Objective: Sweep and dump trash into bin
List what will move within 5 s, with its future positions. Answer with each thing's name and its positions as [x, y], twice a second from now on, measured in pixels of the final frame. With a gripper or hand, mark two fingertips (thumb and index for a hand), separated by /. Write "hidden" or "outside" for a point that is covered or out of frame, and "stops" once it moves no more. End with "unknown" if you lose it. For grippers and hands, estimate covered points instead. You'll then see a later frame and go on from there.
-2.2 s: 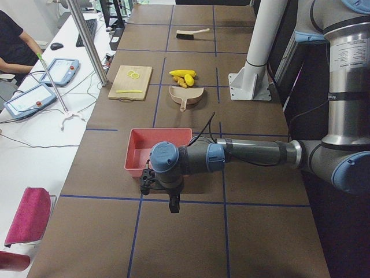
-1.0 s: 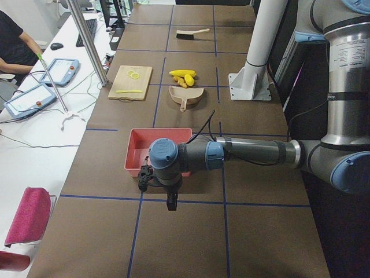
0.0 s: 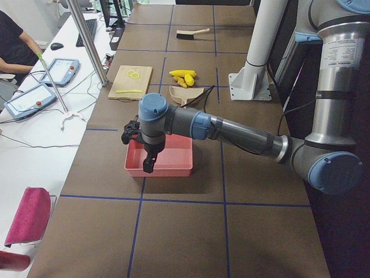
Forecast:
robot's left gripper: [151, 171]/[159, 152] [146, 132]/[158, 118] [148, 112]/[162, 101] [149, 108]/[163, 99] [150, 111]/[163, 101] [151, 112]/[164, 103] [151, 113]/[164, 103] [151, 113]/[164, 103] [150, 112]/[164, 103] [149, 113]/[162, 103] [150, 110]/[164, 101]
robot's right gripper: outside [185, 3]/outside [186, 9]/[188, 5] [193, 18]/[195, 13] [198, 28]/[200, 23] [199, 35]/[201, 29] [200, 36]/[202, 31] [200, 36]/[202, 31] stops

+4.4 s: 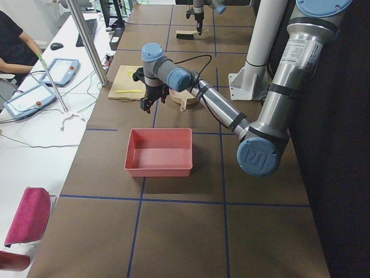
hand brush with black bristles: [190, 34] [188, 32] [186, 29] [184, 26] stops
human hand on the left: outside outside outside outside outside outside outside [38, 52]/[40, 56] [37, 56]/[39, 60] [36, 61]/[38, 63] [36, 61]/[38, 63]
robot's left gripper: [149, 112]/[163, 103] [150, 111]/[164, 102] [152, 104]/[168, 97] [162, 93]/[178, 90] [170, 93]/[186, 92] [171, 97]/[186, 96] [174, 99]/[189, 99] [174, 102]/[188, 102] [177, 105]/[191, 104] [178, 105]/[190, 105] [179, 106]/[185, 106]
robot's right gripper: [201, 35]/[202, 32] [200, 33]/[201, 32] [199, 31]/[199, 30] [196, 28]/[197, 27] stops

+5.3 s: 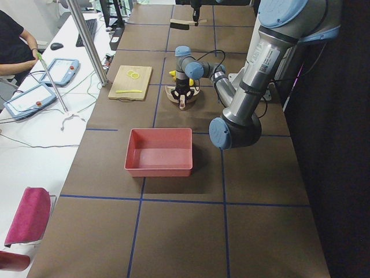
hand brush with black bristles: [185, 24] [187, 30] [188, 36] [188, 43] [187, 53] [186, 62] [186, 67] [187, 72] [188, 76] [188, 79] [189, 81]
yellow toy corn cob: [183, 73] [183, 73] [183, 73] [183, 73] [183, 73] [183, 73] [183, 76] [183, 79] [184, 82] [184, 85] [185, 87]
tan toy ginger root: [180, 82] [180, 82] [180, 82] [180, 82] [180, 82] [180, 82] [178, 83] [176, 84] [175, 85] stops
yellow toy potato: [189, 80] [189, 80] [189, 80] [189, 80] [189, 80] [189, 80] [189, 83] [189, 86] [189, 88] [189, 91] [189, 93]
human hand on the right: [35, 54]/[38, 58] [38, 52]/[42, 54] [42, 50]/[45, 51] [43, 49]/[47, 50] [42, 51]/[46, 52] [40, 53]/[44, 53] stops
human hand on the left: [36, 60]/[38, 63] outside outside outside outside [25, 77]/[25, 81] [24, 78]/[23, 83] [23, 79]/[21, 84] stops
robot's right gripper: [197, 26]/[198, 24] [198, 28]/[199, 26] [201, 33]/[201, 32] [203, 47]/[203, 45] [199, 56]/[200, 53] [199, 62]/[199, 60] [202, 69]/[202, 66] [202, 73]/[202, 70] [204, 76]/[203, 74] [204, 79]/[204, 76] [205, 80]/[204, 78]

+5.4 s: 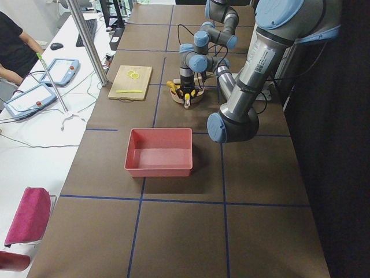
beige dustpan: [187, 95] [185, 95] [183, 95] [182, 95] [183, 94] [180, 90] [174, 85] [163, 83] [150, 94] [142, 115] [147, 135]
hand brush with black bristles: [189, 82] [188, 81] [186, 79] [184, 73] [180, 63] [176, 51] [173, 39] [170, 26] [170, 18] [171, 16] [172, 16]
yellow toy corn cob: [186, 87] [184, 87] [182, 87] [182, 87] [182, 87] [179, 83] [173, 78] [162, 75] [150, 86] [142, 106] [146, 127]
tan toy ginger root: [173, 87] [173, 88] [172, 89] [171, 89] [172, 89] [169, 85] [164, 79] [153, 78] [140, 91] [130, 115] [133, 136]
yellow toy potato: [189, 94] [187, 94] [185, 95] [185, 95] [185, 94] hidden hidden hidden hidden [151, 115] [156, 135]
robot's left gripper: [185, 104]/[190, 104] [183, 104]/[189, 105] [180, 107]/[186, 107] [180, 108]/[185, 108] [182, 108]/[187, 107] [180, 104]/[185, 103] [177, 99]/[182, 98] [172, 95]/[177, 94] [164, 108]/[169, 105] [162, 135]/[168, 131] [170, 155]/[176, 150]
robot's right gripper: [205, 82]/[205, 79] [205, 82]/[205, 79] [204, 80]/[203, 77] [201, 76]/[201, 73] [196, 66]/[196, 64] [192, 53]/[192, 51] [188, 41]/[188, 39] [185, 29]/[186, 27] [183, 21]/[184, 19] [185, 18]/[186, 17] [186, 18]/[186, 17]

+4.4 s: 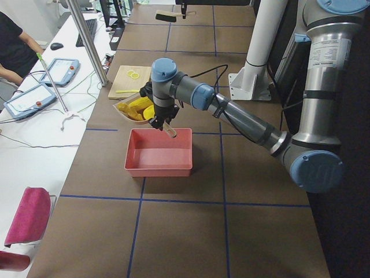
beige dustpan: [142, 112] [146, 132] [149, 146] [150, 158] [154, 158] [156, 154] [158, 150] [159, 129] [160, 107] [164, 101] [168, 96]
hand brush with black bristles: [171, 16] [172, 16] [172, 16] [173, 16] [175, 17] [177, 17] [180, 18] [181, 20] [183, 22] [185, 27] [187, 32]
yellow toy corn cob: [141, 103] [145, 123] [149, 138] [154, 147] [160, 147] [166, 144] [172, 142] stops
tan toy ginger root: [129, 111] [133, 133] [135, 145] [136, 150] [141, 148] [145, 145] [150, 142] stops
yellow toy potato: [150, 112] [155, 132] [158, 146] [160, 157] [162, 156] [162, 152] [162, 149] stops
robot's left gripper: [161, 130]/[167, 126] [170, 153]/[175, 148] [167, 168]/[173, 164] [168, 173]/[175, 170] [169, 171]/[177, 170] [166, 158]/[175, 158] [165, 154]/[174, 154] [169, 137]/[177, 136] [168, 118]/[176, 117] [173, 108]/[180, 107] [178, 106]/[184, 105]
robot's right gripper: [185, 19]/[185, 17] [186, 18]/[186, 17] [187, 19]/[187, 17] [187, 19]/[187, 17] [187, 19]/[188, 17] [190, 19]/[190, 17] [193, 19]/[193, 17] [195, 20]/[195, 18] [195, 23]/[195, 21] [196, 27]/[196, 25] [198, 30]/[198, 29]

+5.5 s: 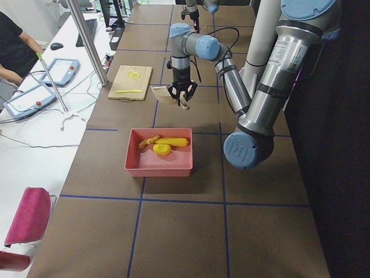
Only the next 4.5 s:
beige dustpan: [170, 96] [171, 95] [173, 95] [174, 95] [175, 96] [176, 96] [177, 97] [182, 96] stops
robot's right gripper: [200, 32]/[200, 31] [199, 33]/[200, 31] [199, 34]/[199, 29] [191, 28]/[192, 22] [182, 18]/[184, 13] [178, 13]/[180, 8] [176, 9]/[177, 4] stops

